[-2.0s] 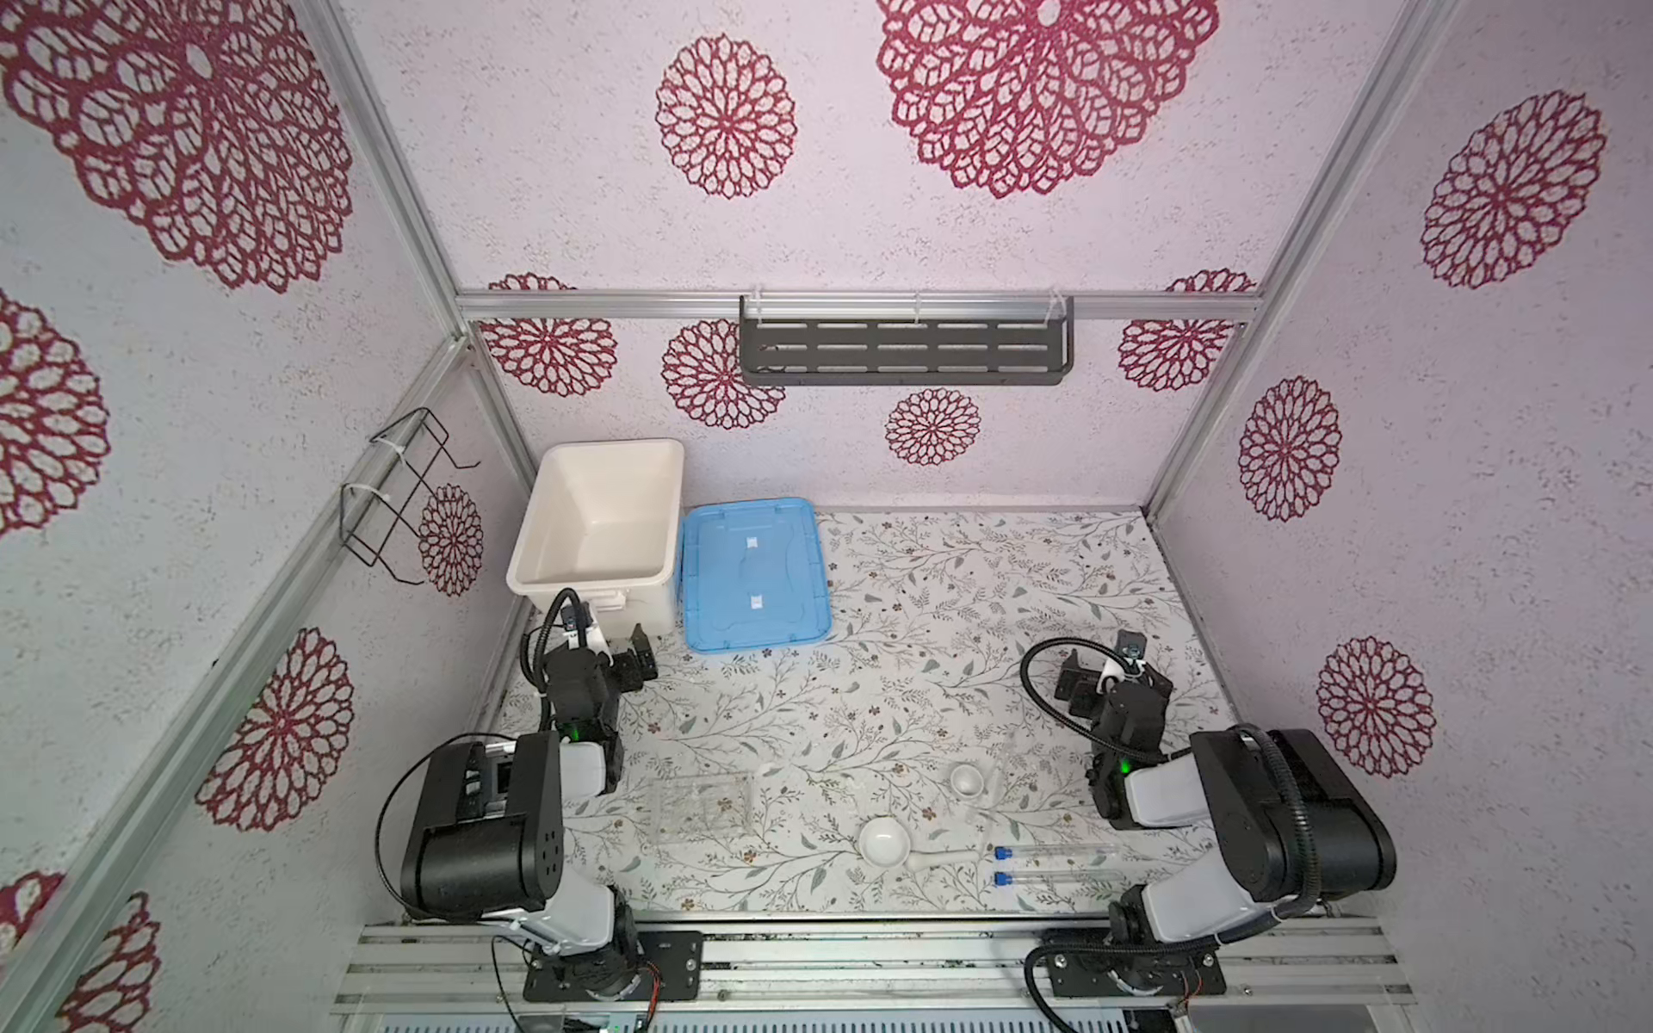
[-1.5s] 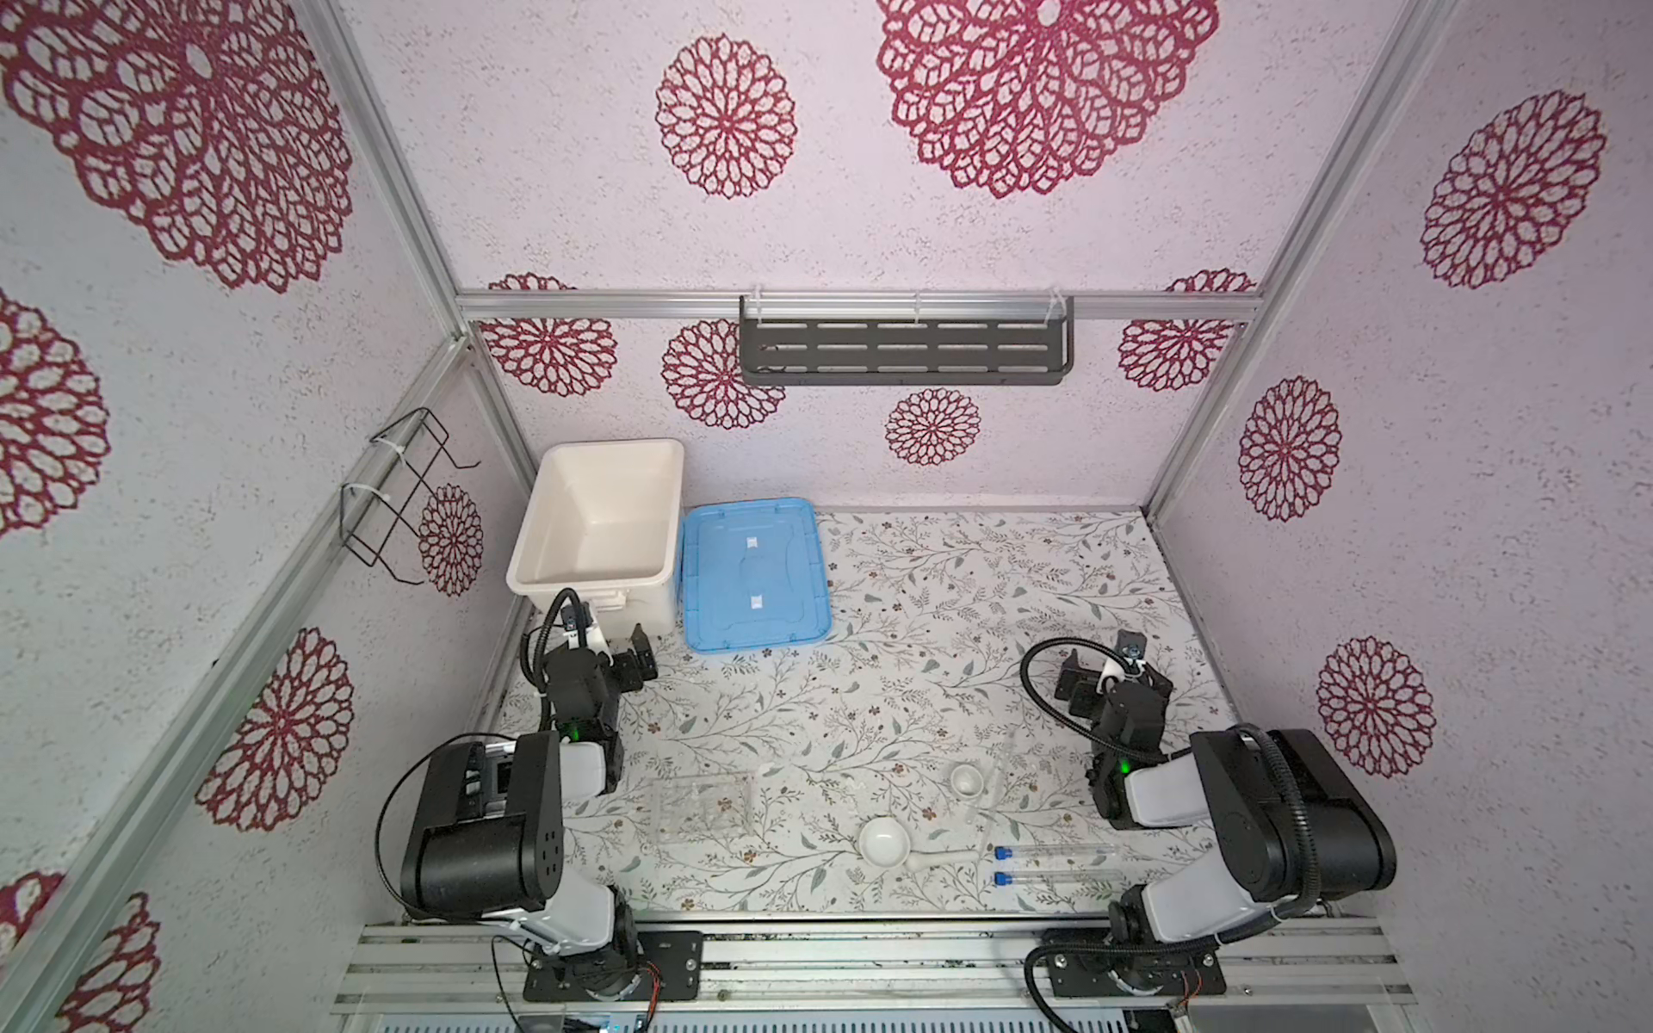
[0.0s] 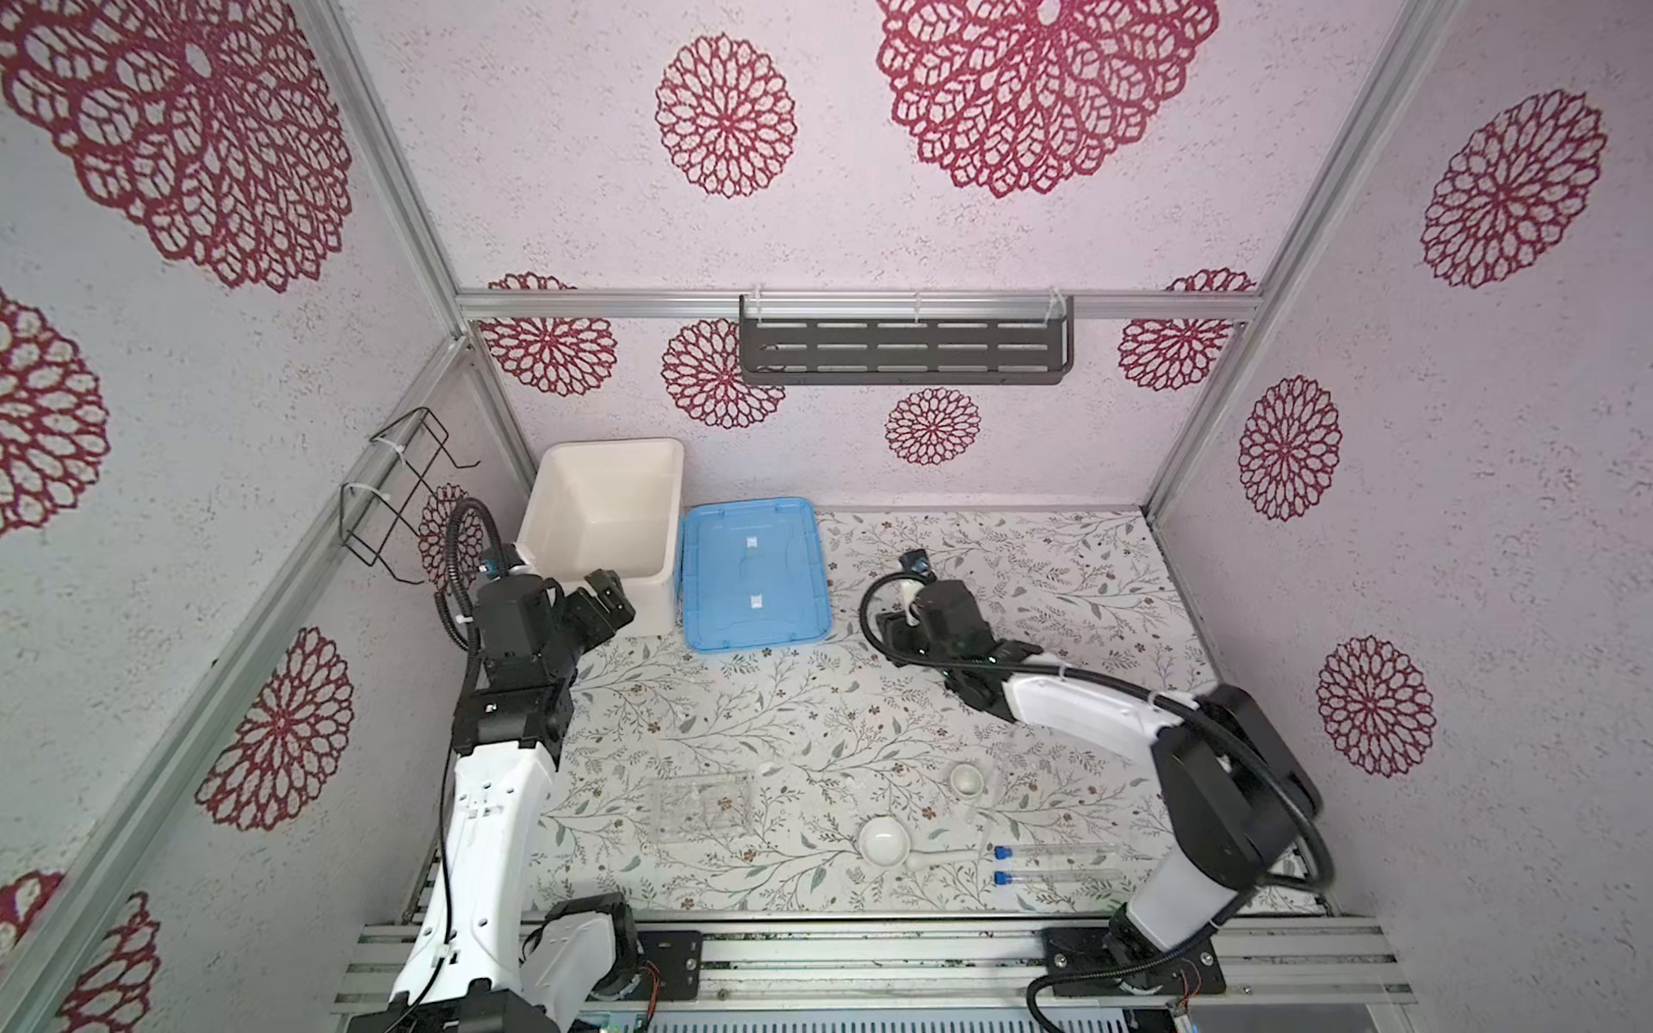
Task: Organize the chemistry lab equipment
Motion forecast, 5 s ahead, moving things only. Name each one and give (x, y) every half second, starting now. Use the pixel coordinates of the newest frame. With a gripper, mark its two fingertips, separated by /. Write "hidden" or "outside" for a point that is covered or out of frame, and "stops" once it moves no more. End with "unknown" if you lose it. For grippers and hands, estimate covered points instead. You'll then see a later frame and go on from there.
blue plastic lid: (754, 573) (754, 573) (764, 583) (826, 603) (941, 619) (990, 625) (992, 625) (992, 625) (1012, 622) (1046, 617) (1062, 620)
robot's left gripper: (551, 615)/(611, 577) (557, 663)/(612, 618) (547, 647)/(605, 605) (547, 644)/(604, 601) (560, 636)/(614, 592) (578, 625)/(636, 585) (575, 622)/(634, 582) (575, 623)/(634, 582) (576, 623)/(634, 583) (579, 629)/(638, 589) (627, 599)/(690, 573)
robot's right gripper: (877, 618)/(912, 608) (818, 627)/(840, 622) (832, 623)/(843, 622) (909, 652)/(918, 653) (1035, 676)/(1043, 679) (1134, 711)/(1138, 713) (1092, 692)/(1108, 700) (1082, 695)/(1088, 698) (1093, 693)/(1094, 694) (1133, 697)/(1134, 698) (1153, 657)/(1171, 675)

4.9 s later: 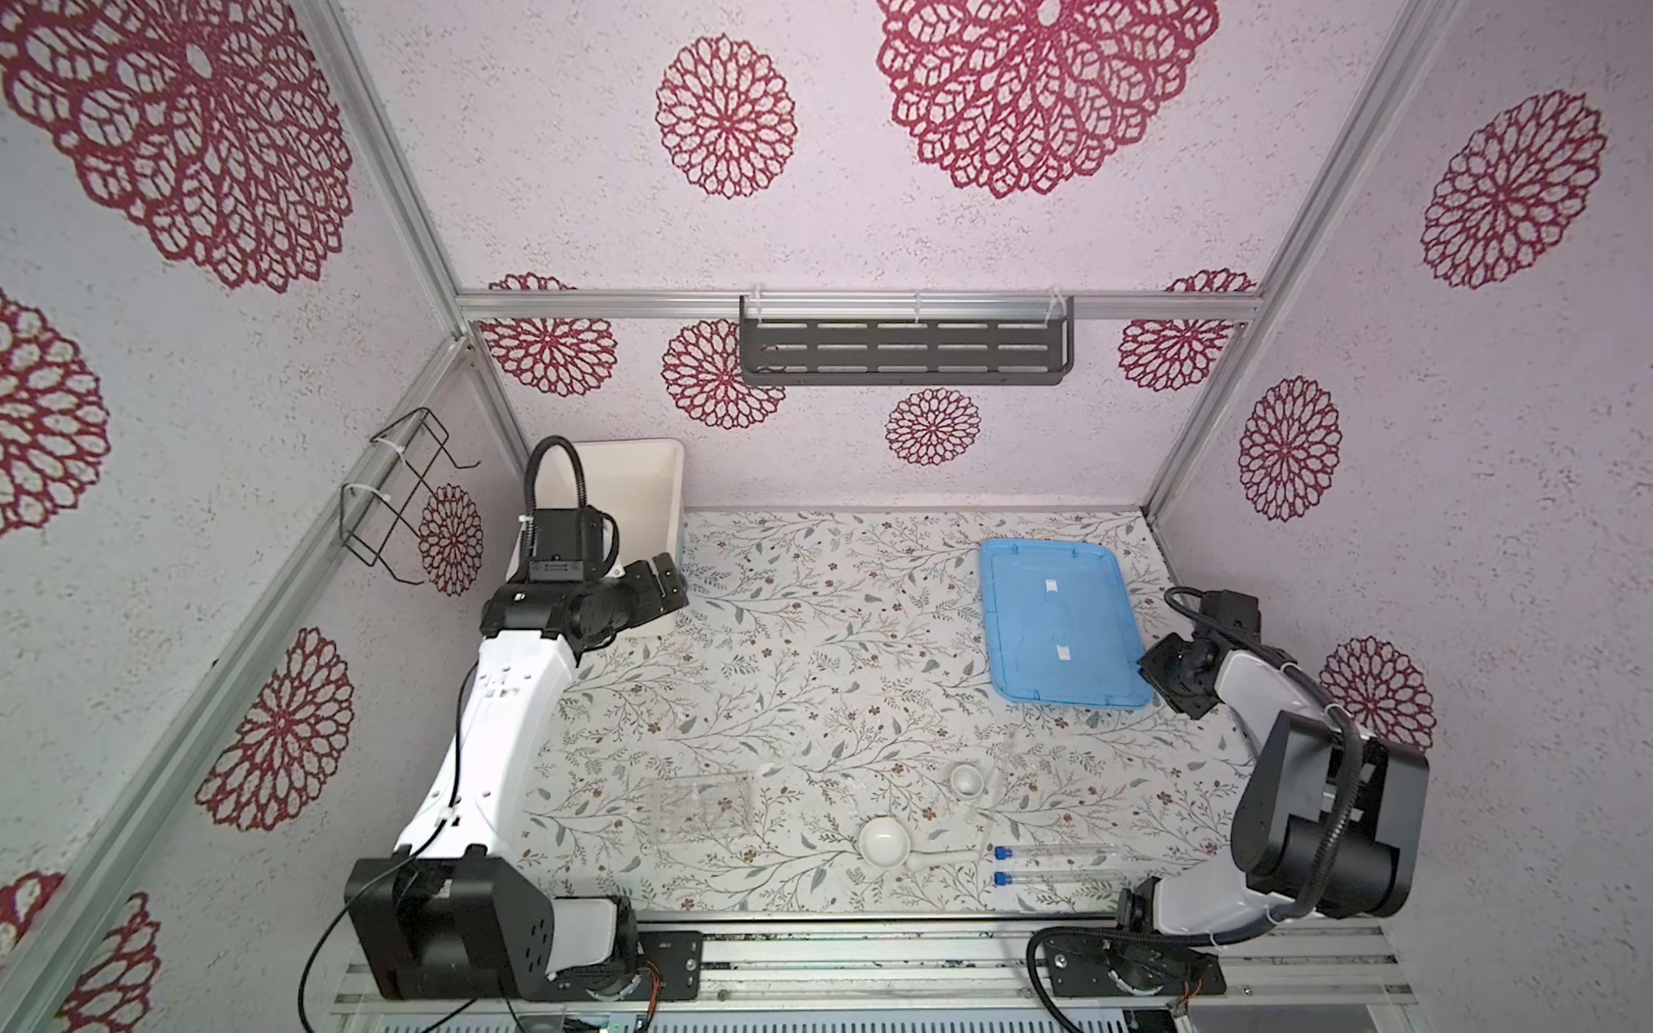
clear test tube rack: (700, 806) (700, 806) (700, 806) (700, 806) (700, 806) (700, 806) (700, 806) (700, 806) (700, 806) (705, 804) (771, 762)
robot's left gripper: (620, 610)/(682, 582) (630, 557)/(691, 544) (655, 559)/(687, 554) (684, 563)/(698, 562) (698, 571)/(727, 569) (676, 546)/(723, 538) (592, 588)/(646, 559) (576, 618)/(630, 586) stops
robot's right gripper: (1149, 670)/(1166, 687) (1124, 641)/(1149, 658) (1103, 641)/(1129, 657) (1095, 640)/(1121, 656) (1076, 640)/(1101, 653) (899, 680)/(924, 671) (766, 810)/(776, 734) (745, 826)/(740, 756) (751, 831)/(747, 766) (750, 830)/(746, 775) (810, 805)/(816, 756)

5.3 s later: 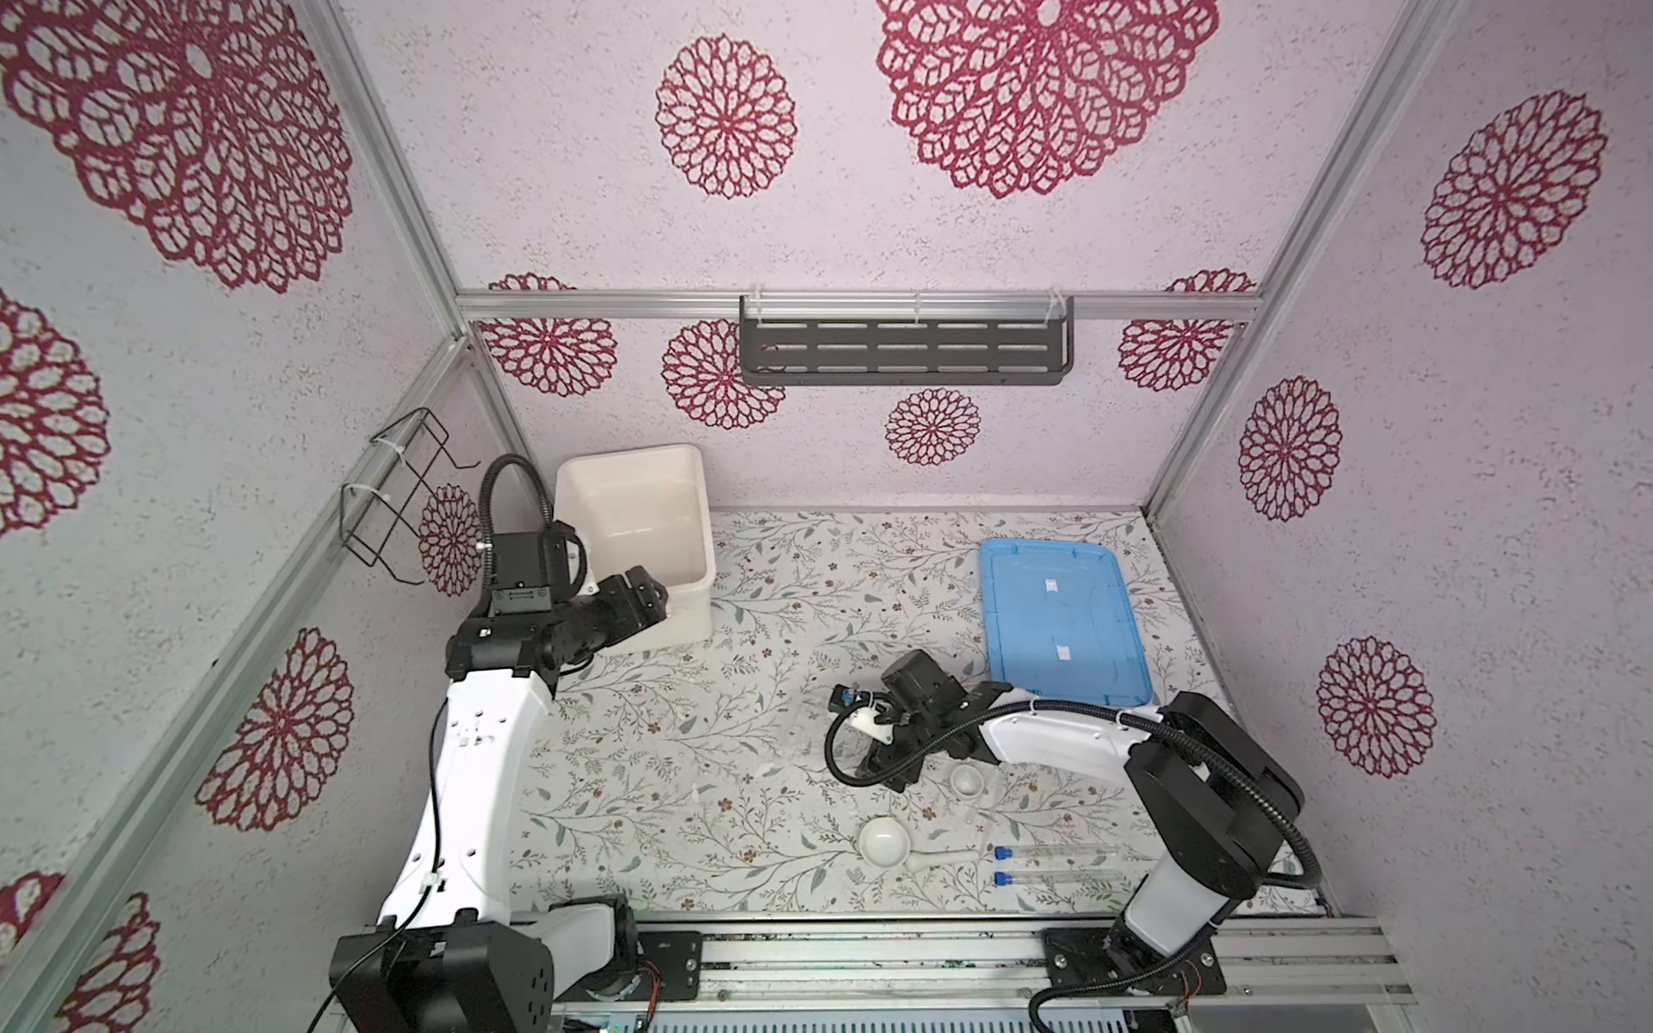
clear test tube rack: (819, 731) (847, 708) stops
robot's left gripper: (613, 622)/(667, 593) (655, 622)/(715, 605) (678, 616)/(740, 608) (669, 629)/(733, 621) stops
robot's right gripper: (860, 776)/(876, 730) (892, 769)/(925, 723) (935, 773)/(951, 712) (1006, 852)/(1005, 800) (1005, 852)/(1005, 808) (1005, 865)/(1003, 827) stops

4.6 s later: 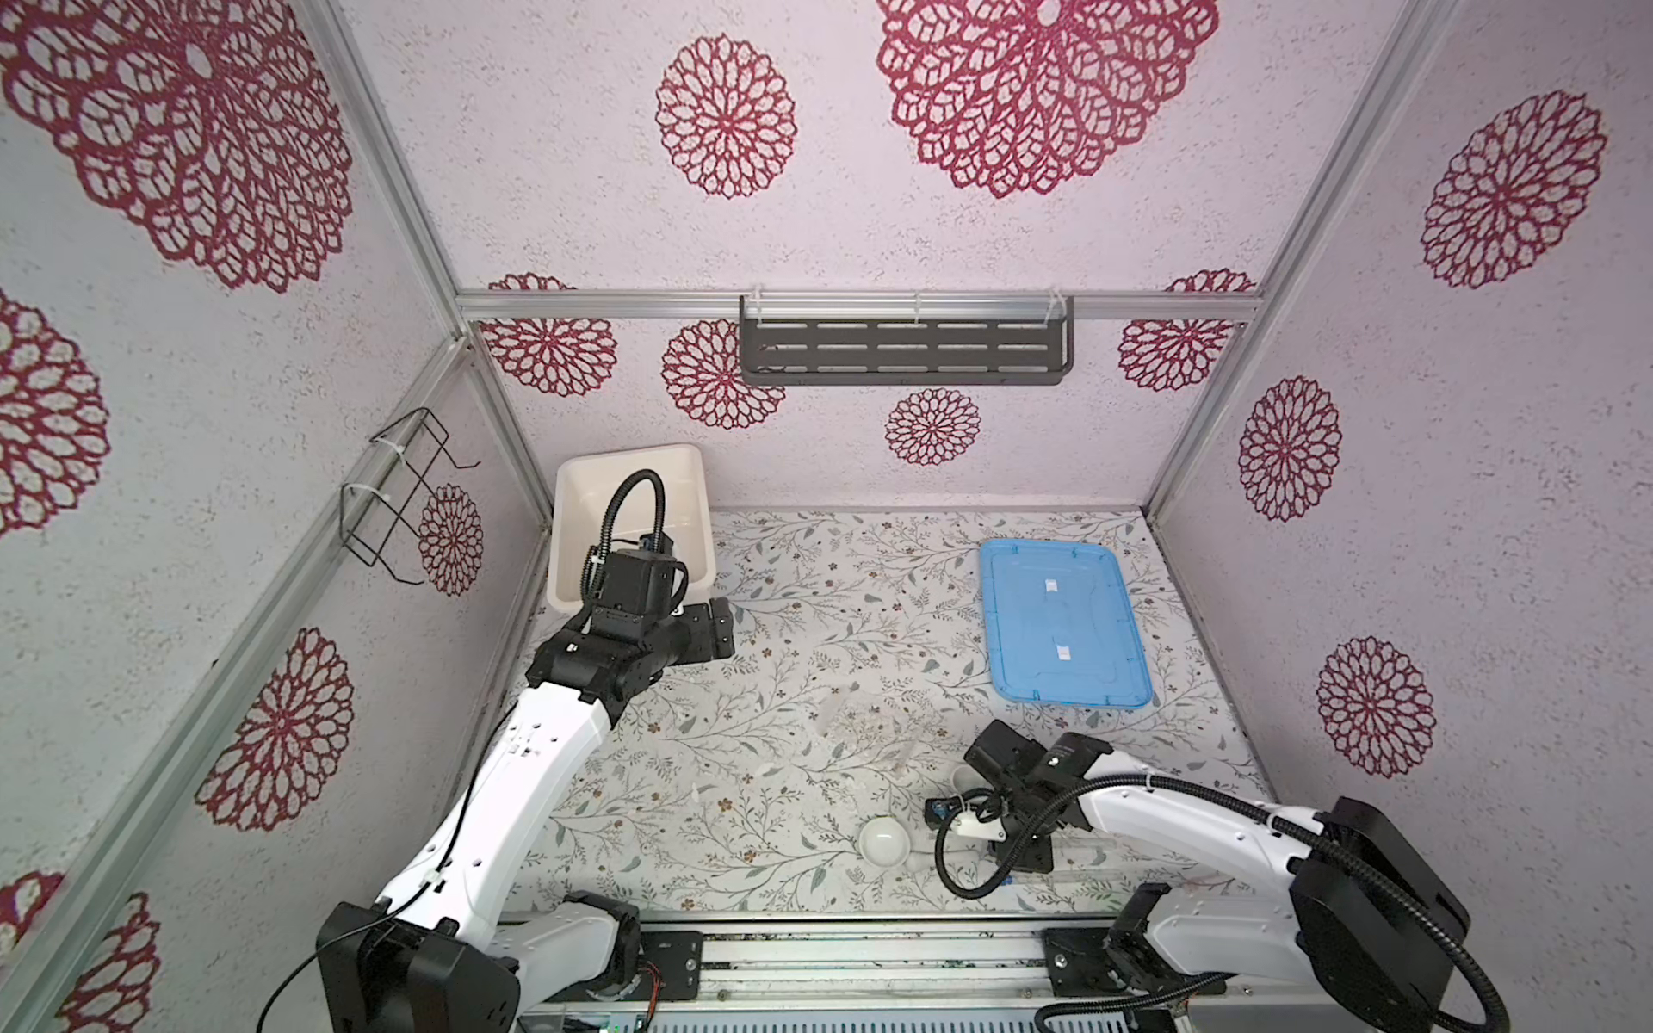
blue-capped test tube: (1051, 852) (1051, 852) (1051, 852) (1047, 839) (1011, 793) (913, 725) (881, 695) (868, 676) stops
robot's right gripper: (1001, 859)/(1001, 841) (1001, 861)/(1000, 835) (1001, 862)/(1000, 847) (994, 846)/(994, 832) (952, 787)/(954, 773) (868, 707)/(873, 694) (846, 651)/(854, 641) (851, 640)/(860, 632) (856, 643)/(865, 636) (853, 649)/(863, 640) (852, 656)/(867, 643)

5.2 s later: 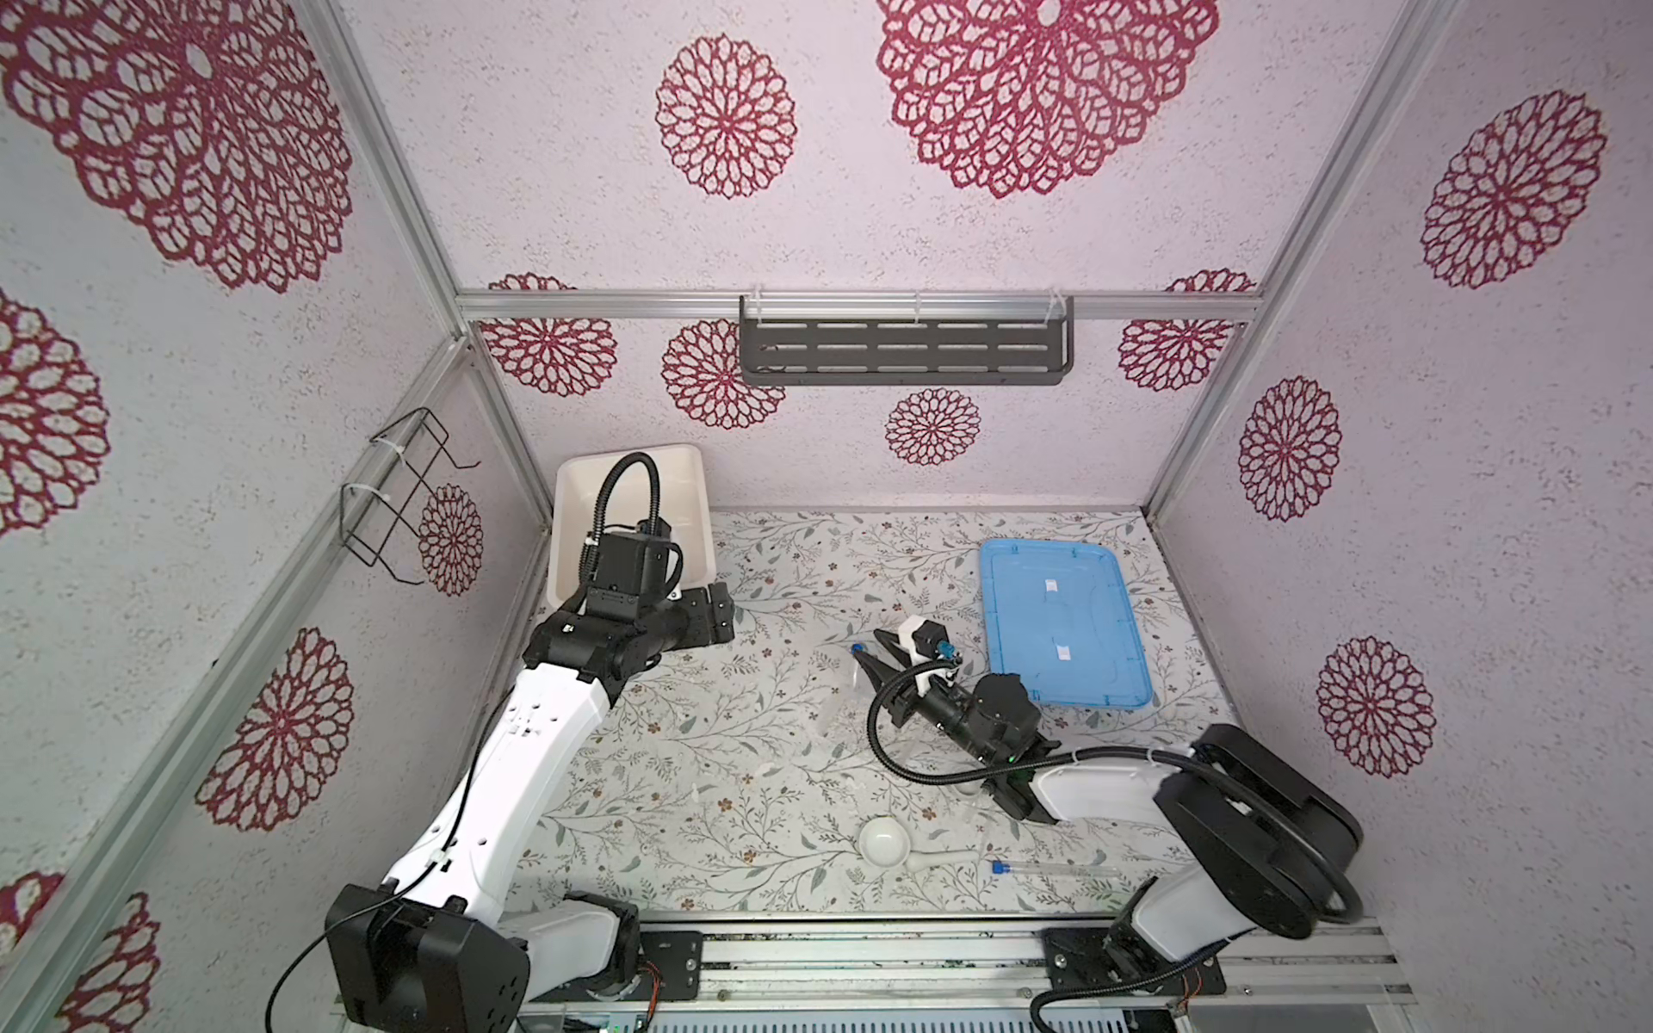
blue-capped test tube: (1051, 870) (1051, 870) (1051, 870) (1051, 870) (1051, 870) (1051, 870) (1051, 870) (1051, 870) (1051, 870) (1014, 845) (952, 804)
robot's right gripper: (856, 651)/(876, 633) (869, 710)/(881, 667) (981, 877)/(970, 835) (1029, 900)/(1001, 862) (1016, 909)/(1003, 872) (1014, 894)/(1007, 856) (1010, 893)/(1004, 859) (1008, 890)/(1005, 867) (1005, 884)/(1003, 869) (982, 888)/(979, 872) (908, 847)/(906, 832)

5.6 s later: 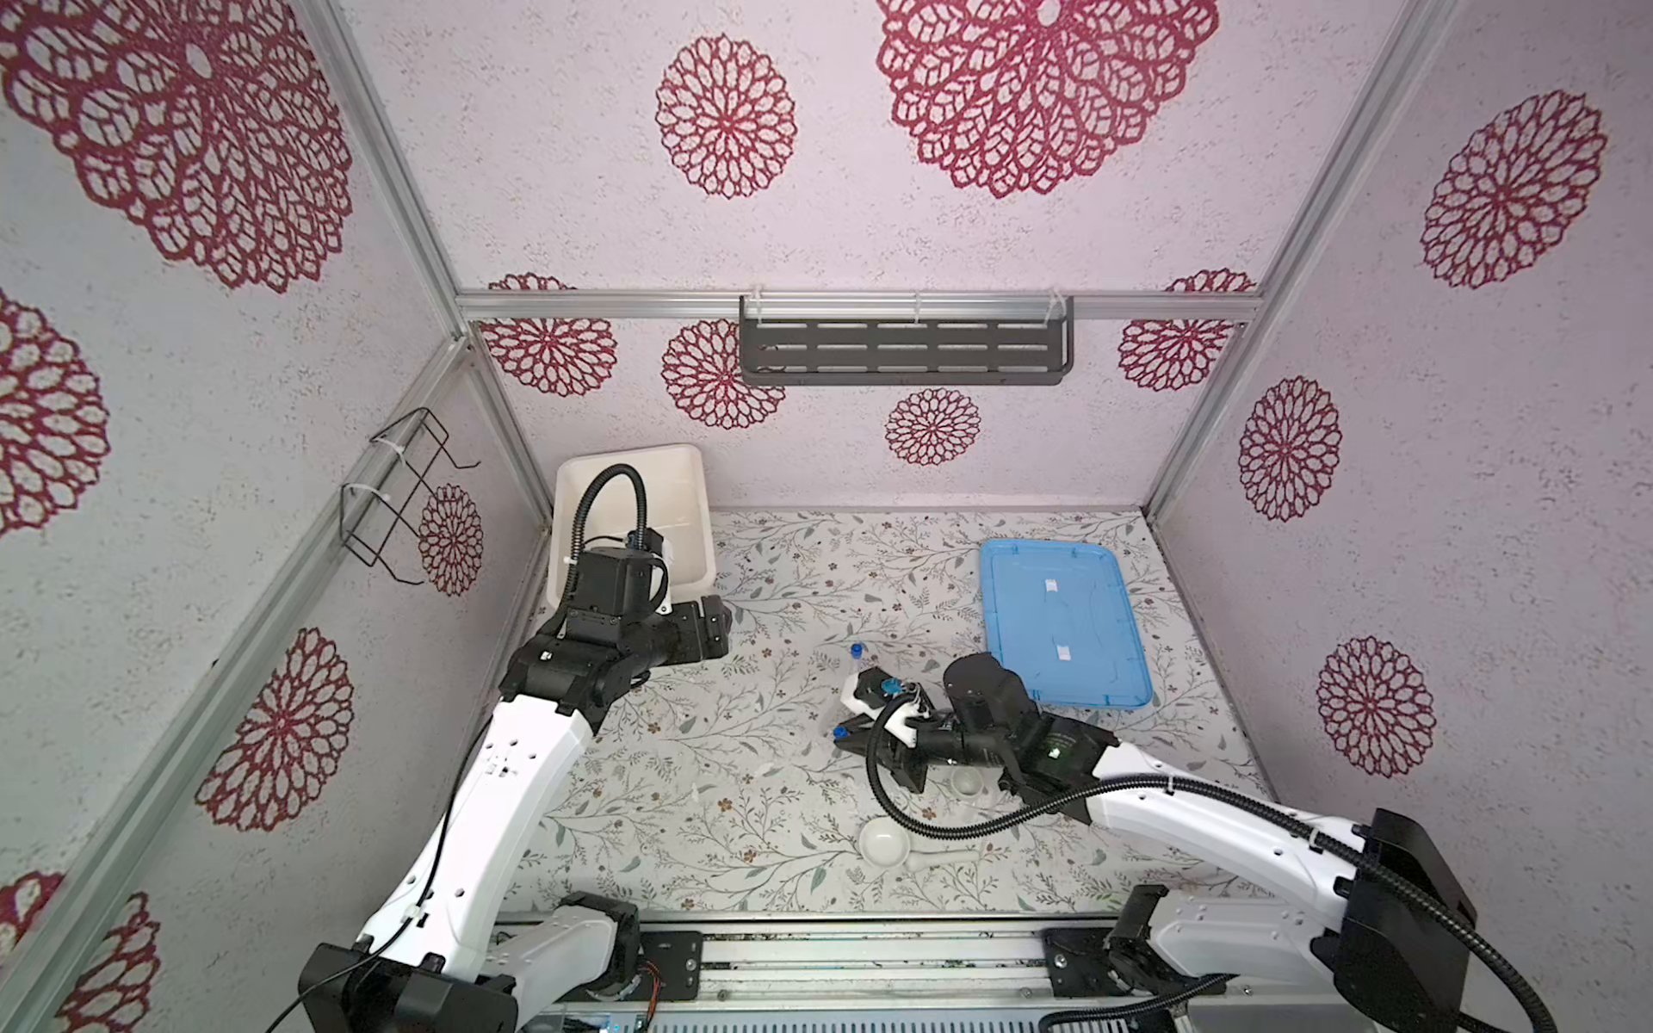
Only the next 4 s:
blue-capped test tube: (878, 754) (856, 697) (841, 680) (835, 684) (838, 691) stops
robot's left gripper: (665, 625)/(729, 617) (669, 626)/(732, 616) (673, 618)/(736, 607) (678, 620)/(739, 610) (678, 621)/(739, 612) (678, 621)/(740, 611) (679, 622)/(741, 611) (692, 619)/(750, 608) (705, 630)/(761, 621)
robot's right gripper: (837, 740)/(841, 728) (828, 678)/(833, 669) (824, 649)/(831, 641) (820, 655)/(827, 647) (827, 672)/(834, 664) (831, 675)/(839, 664) (831, 682)/(844, 665) (831, 642)/(855, 616) (853, 636)/(875, 633)

